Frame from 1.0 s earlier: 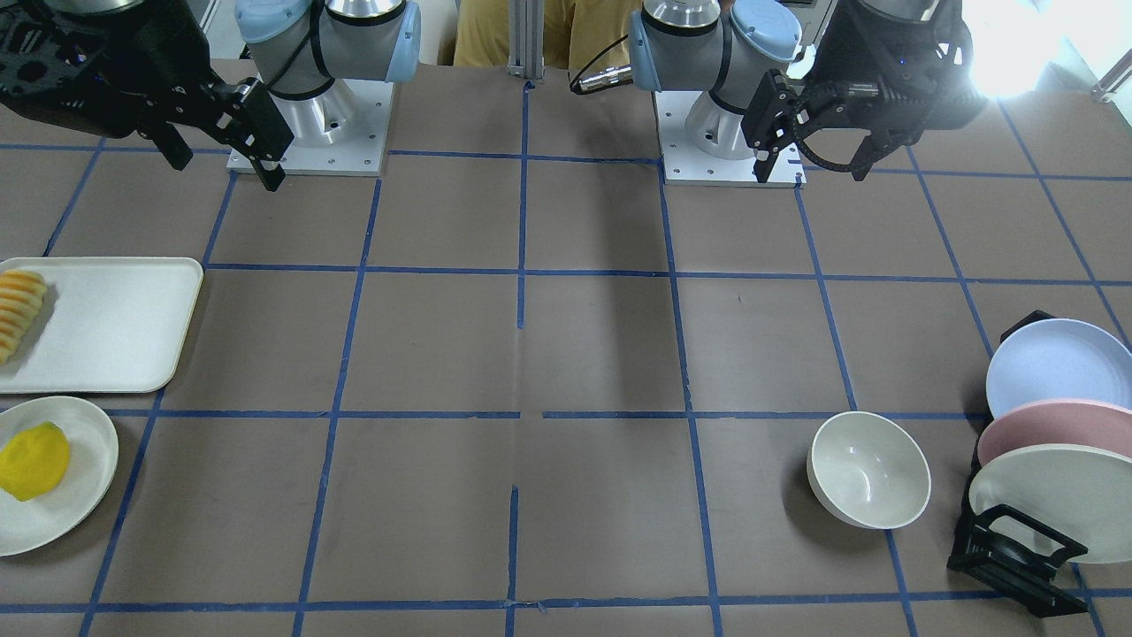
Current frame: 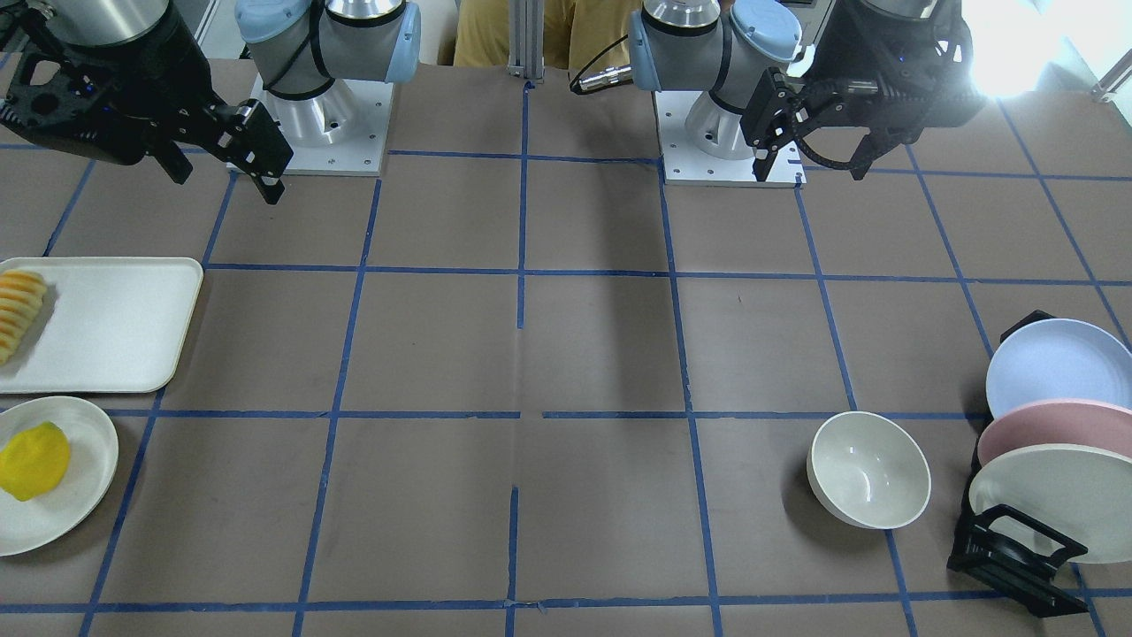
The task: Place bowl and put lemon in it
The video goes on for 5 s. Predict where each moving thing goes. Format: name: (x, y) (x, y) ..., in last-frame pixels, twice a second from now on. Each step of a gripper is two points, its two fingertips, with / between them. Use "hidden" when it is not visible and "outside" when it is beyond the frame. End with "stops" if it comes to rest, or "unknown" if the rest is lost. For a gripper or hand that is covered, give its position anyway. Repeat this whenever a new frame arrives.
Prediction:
white bowl: (868, 469) (868, 469) (868, 469) (868, 469) (868, 469) (868, 469) (868, 469) (865, 469) (858, 469) (795, 462) (677, 449)
yellow lemon: (32, 460) (32, 460) (32, 460) (32, 460) (32, 460) (32, 460) (32, 460) (25, 447) (10, 417) (40, 394) (115, 378)
robot's left gripper: (851, 176)/(763, 177) (852, 176)/(764, 178) (852, 176)/(764, 178) (870, 199)/(784, 200) (953, 325)/(877, 330) (954, 442)/(885, 445) (946, 474)/(880, 473) (933, 475)/(879, 474) (906, 475)/(906, 475) (881, 466)/(881, 466) (743, 455)/(743, 455)
robot's right gripper: (275, 199)/(190, 180) (211, 220)/(127, 206) (107, 307)/(20, 299) (71, 387)/outside (36, 439)/outside (40, 459)/outside (65, 465)/outside (69, 460)/outside (35, 429)/outside (64, 366)/(8, 364) (158, 354)/(102, 352)

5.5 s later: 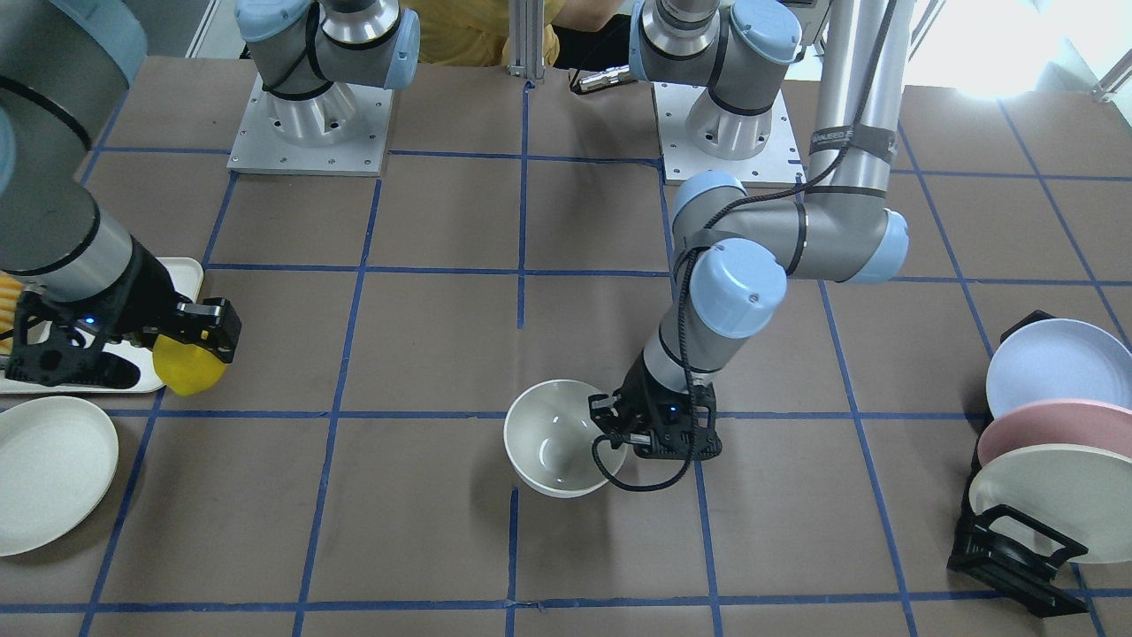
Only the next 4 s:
white bowl: (564, 437) (522, 419) stops
yellow lemon: (187, 363) (231, 358) (297, 358) (377, 367) (471, 396) (496, 419) (515, 435) stops
robot's left gripper: (609, 438)/(609, 438) (573, 416)/(572, 416) (650, 420)/(601, 419) (764, 338)/(688, 336) (825, 247)/(744, 245) stops
robot's right gripper: (236, 352)/(182, 349) (270, 351)/(217, 346) (338, 349)/(287, 346) (442, 366)/(393, 363) (524, 400)/(479, 395) (536, 418)/(493, 413) (537, 425)/(497, 420) (551, 429)/(487, 421) (491, 391)/(418, 379)

